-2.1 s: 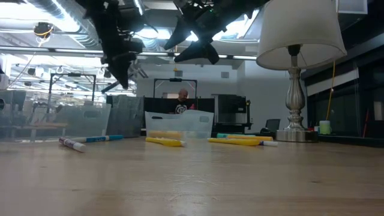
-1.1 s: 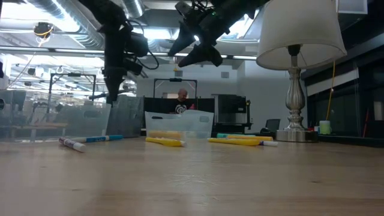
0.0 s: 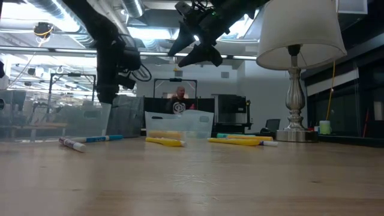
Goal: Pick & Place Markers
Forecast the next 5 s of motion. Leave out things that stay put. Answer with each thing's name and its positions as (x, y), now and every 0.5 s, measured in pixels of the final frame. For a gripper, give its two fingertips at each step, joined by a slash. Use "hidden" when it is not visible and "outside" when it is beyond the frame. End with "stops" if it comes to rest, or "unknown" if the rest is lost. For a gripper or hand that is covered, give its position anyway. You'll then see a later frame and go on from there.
robot's left gripper: (108, 116)/(108, 116) (107, 115)/(107, 116) (107, 115)/(107, 116) (105, 112)/(106, 114) (119, 90)/(120, 90) (143, 65)/(145, 63) (164, 44)/(164, 41) (168, 38)/(168, 34) stops
robot's right gripper: (170, 56)/(179, 66) (170, 56)/(179, 66) (170, 56)/(179, 66) (170, 55)/(179, 66) (173, 59)/(182, 69) (184, 72)/(195, 81) (216, 110)/(228, 113) (245, 137)/(255, 136) (247, 137)/(251, 137) (252, 148)/(257, 147) (244, 147)/(249, 147)

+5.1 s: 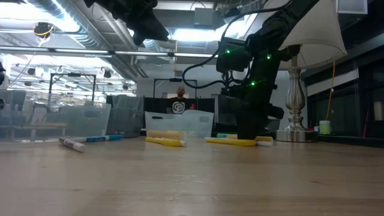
white marker with black cap: (248, 143) (247, 143) (247, 143) (247, 143) (247, 143) (247, 143) (242, 135) (217, 106) (192, 72) (182, 50) (176, 36)
slim yellow highlighter: (232, 142) (229, 142) (229, 142) (229, 142) (229, 142) (213, 143) (207, 143) stops
yellow highlighter with white tip: (166, 142) (166, 142) (166, 142) (166, 142) (166, 142) (161, 142) (156, 142) stops
white marker with purple label: (228, 140) (228, 140) (227, 140) (227, 140) (227, 140) (203, 141) (192, 141) stops
robot's left gripper: (168, 39)/(168, 35) (168, 39)/(168, 35) (168, 39)/(168, 35) (168, 39)/(168, 35) (168, 39)/(168, 35) (167, 39)/(168, 35) (163, 26)/(163, 22) (156, 14)/(157, 11) (157, 11)/(159, 6) (155, 15)/(158, 10) (159, 17)/(162, 3)
robot's right gripper: (244, 147)/(250, 147) (235, 131)/(245, 131) (253, 132)/(261, 131) (249, 134)/(256, 134) (256, 145)/(260, 143) (259, 153)/(261, 152) (256, 146)/(257, 146) (230, 114)/(231, 115) (191, 70)/(192, 71) (180, 49)/(181, 51) (175, 34)/(175, 36)

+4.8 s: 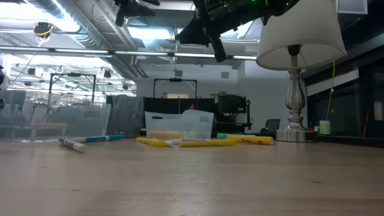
white marker with black cap: (177, 40) (174, 30) (173, 24) (172, 24) (172, 23) (172, 23) (172, 23) (169, 31) (155, 42) (141, 53) (129, 64)
robot's left gripper: (156, 14)/(159, 5) (169, 23)/(172, 6) (173, 26)/(177, 9) (174, 22)/(176, 13) (175, 19)/(175, 17) (175, 19)/(175, 17) (174, 20)/(174, 18) (171, 28)/(171, 27) (157, 50)/(158, 49) (139, 61)/(140, 61) (132, 62)/(132, 63)
robot's right gripper: (177, 41)/(178, 43) (173, 29)/(174, 31) (173, 28)/(174, 30) (173, 28)/(174, 30) (173, 28)/(174, 30) (172, 28)/(175, 32) (174, 37)/(181, 51) (193, 70)/(203, 82) (204, 81)/(214, 91) stops

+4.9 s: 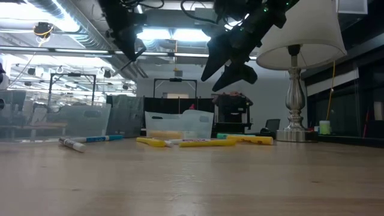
white marker with black cap: (130, 62) (125, 73) (119, 85) (116, 95) (114, 102) hidden hidden hidden hidden hidden hidden
robot's left gripper: (133, 61)/(133, 61) (131, 72)/(131, 72) (122, 86)/(123, 86) (116, 97)/(117, 98) (117, 104)/(117, 104) (109, 113)/(109, 114) (108, 115)/(109, 117) (110, 110)/(111, 112) (119, 96)/(121, 96) (143, 73)/(145, 71) (155, 54)/(155, 50)
robot's right gripper: (204, 81)/(214, 91) (204, 81)/(214, 91) (204, 81)/(214, 91) (203, 89)/(214, 97) (203, 100)/(214, 108) stops

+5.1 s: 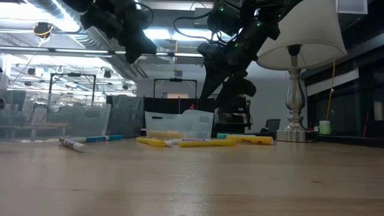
white marker with red cap: (73, 145) (73, 145) (73, 145) (73, 145) (73, 145) (73, 145) (74, 145) (80, 139) (94, 123) (107, 109) (145, 65)
robot's left gripper: (156, 52)/(156, 48) (151, 50)/(149, 46) (137, 55)/(134, 52) (119, 74)/(113, 72) (96, 98)/(87, 96) (78, 129)/(68, 128) (78, 147)/(69, 148) (81, 142)/(77, 143) (91, 122)/(87, 122) (110, 108)/(107, 108) (152, 61)/(151, 60)
robot's right gripper: (203, 100)/(214, 108) (204, 100)/(215, 108) (205, 101)/(216, 108) (209, 104)/(220, 111) (209, 104)/(220, 111) (219, 110)/(229, 115) (219, 110)/(229, 115) (219, 110)/(229, 115) (218, 111)/(229, 116) (229, 123)/(241, 127) (219, 118)/(231, 124)

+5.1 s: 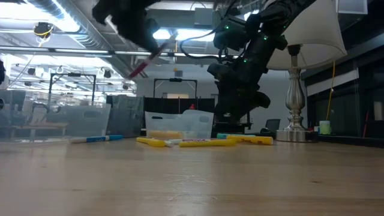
white marker with red cap: (152, 56) (160, 32) (140, 30) (113, 43) (83, 53) (64, 57) (50, 81) (45, 97) (66, 80) (95, 60) (106, 60)
robot's left gripper: (159, 53)/(158, 52) (170, 25)/(170, 25) (145, 27)/(146, 26) (120, 42)/(120, 42) (90, 54)/(91, 54) (75, 57)/(75, 57) (67, 81)/(67, 81) (59, 101)/(60, 100) (78, 77)/(79, 77) (102, 60)/(102, 59) (112, 60)/(112, 60)
robot's right gripper: (219, 118)/(230, 124) (216, 116)/(228, 122) (214, 115)/(226, 121) (211, 113)/(223, 120) stops

